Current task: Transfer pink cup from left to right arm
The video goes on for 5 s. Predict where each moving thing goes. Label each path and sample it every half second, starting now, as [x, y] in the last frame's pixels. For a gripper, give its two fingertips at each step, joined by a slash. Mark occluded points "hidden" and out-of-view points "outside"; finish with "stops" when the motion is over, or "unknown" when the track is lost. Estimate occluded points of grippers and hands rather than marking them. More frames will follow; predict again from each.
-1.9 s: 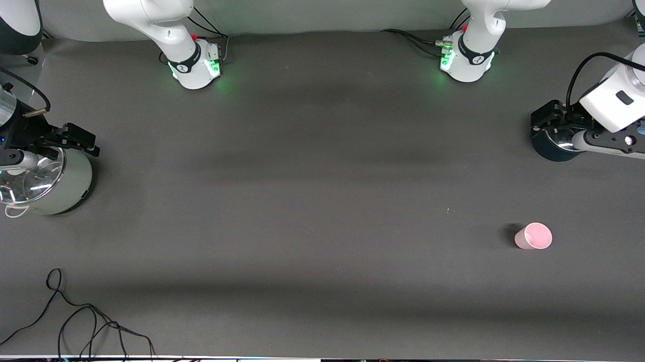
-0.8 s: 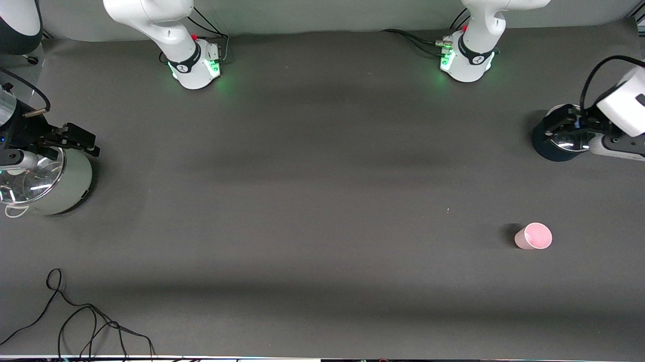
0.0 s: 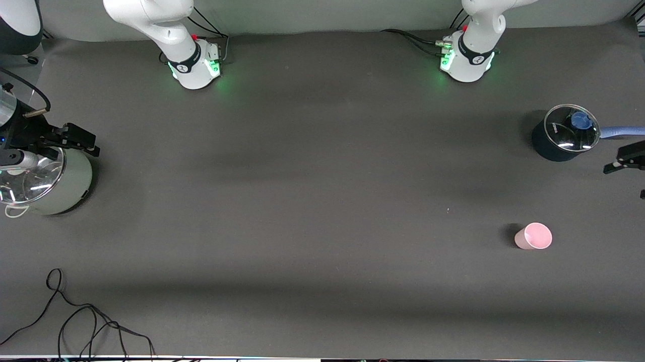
pink cup: [533, 236] [533, 236] [533, 236] [533, 236] [533, 236] [533, 236] [533, 236] [534, 237] [534, 239] [531, 244] [519, 261]
robot's left gripper: [604, 171]/[638, 194] [601, 190]/[621, 220] [583, 205]/[598, 235] [560, 211]/[575, 239] [547, 212]/[561, 238] [537, 216]/[551, 242] [529, 222]/[544, 248] [519, 229]/[534, 255] [517, 233]/[530, 255] [517, 236]/[528, 254] [514, 247]/[525, 267]

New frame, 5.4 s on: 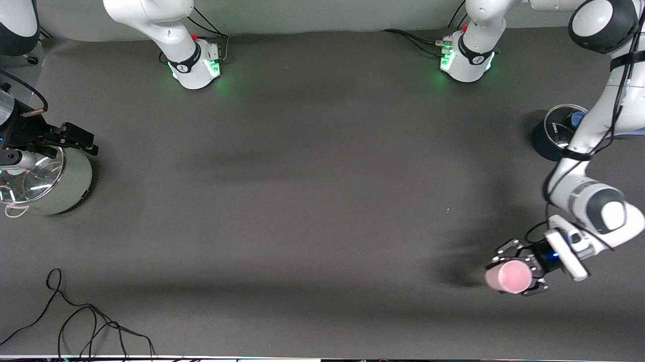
pink cup: [509, 277] [454, 279] [374, 229] [320, 180] [306, 161] stops
robot's left gripper: [488, 270]/[501, 291] [433, 278]/[451, 298] [356, 228]/[373, 247] [301, 174]/[315, 195] [294, 161]/[308, 183] [294, 160]/[307, 181] [295, 161]/[308, 183] stops
robot's right gripper: [57, 155]/[95, 152] [57, 155]/[95, 152] [57, 155]/[95, 152] [69, 151]/[105, 155] [142, 131]/[169, 146] [216, 135]/[236, 160] [266, 134]/[277, 166] [295, 122]/[308, 153] [299, 139]/[311, 168] [304, 150]/[308, 161] [302, 146]/[308, 162]

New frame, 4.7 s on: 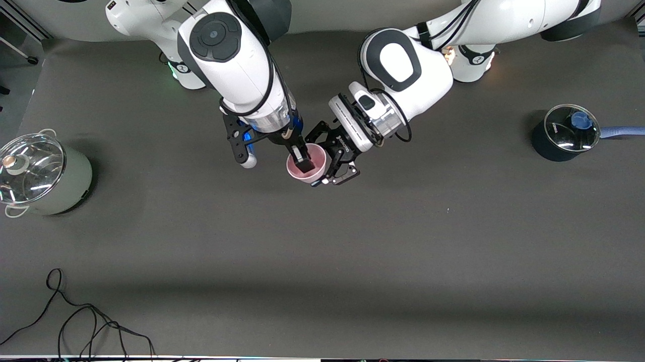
pink cup: [307, 163] [307, 164] [307, 166] [293, 169] [232, 173] [171, 177] [162, 190] [167, 205] [174, 209] stops
robot's left gripper: [298, 164]/[311, 186] [299, 164]/[313, 187] [299, 163]/[315, 188] [299, 163]/[315, 188] [320, 178]/[338, 202] [361, 200]/[381, 224] [398, 206]/[420, 234] [413, 205]/[431, 234] [427, 198]/[437, 228] [469, 190]/[476, 220] [507, 181]/[521, 206]
robot's right gripper: [304, 150]/[308, 160] [302, 146]/[308, 162] [305, 154]/[305, 155] [302, 156]/[303, 157] [264, 171]/[265, 172] [160, 169]/[161, 169] [145, 186]/[145, 186] [155, 201]/[155, 202] [165, 206]/[166, 206] [166, 205]/[169, 206] [147, 191]/[167, 198]

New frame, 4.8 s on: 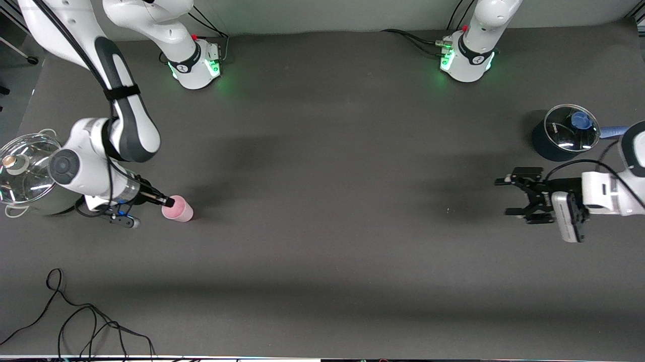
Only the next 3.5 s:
robot's left gripper: [495, 183]/[504, 210] [520, 174]/[544, 196] [549, 160]/[585, 177] [565, 147]/[610, 157] [567, 141]/[615, 148] [560, 132]/[607, 137] [553, 128]/[600, 133] [545, 130]/[590, 135]
robot's right gripper: [157, 198]/[171, 203] [120, 173]/[148, 181] [77, 139]/[111, 147] [68, 137]/[104, 144] [69, 138]/[105, 144] [56, 149]/[93, 153] [55, 159]/[94, 161] [55, 159]/[93, 161]

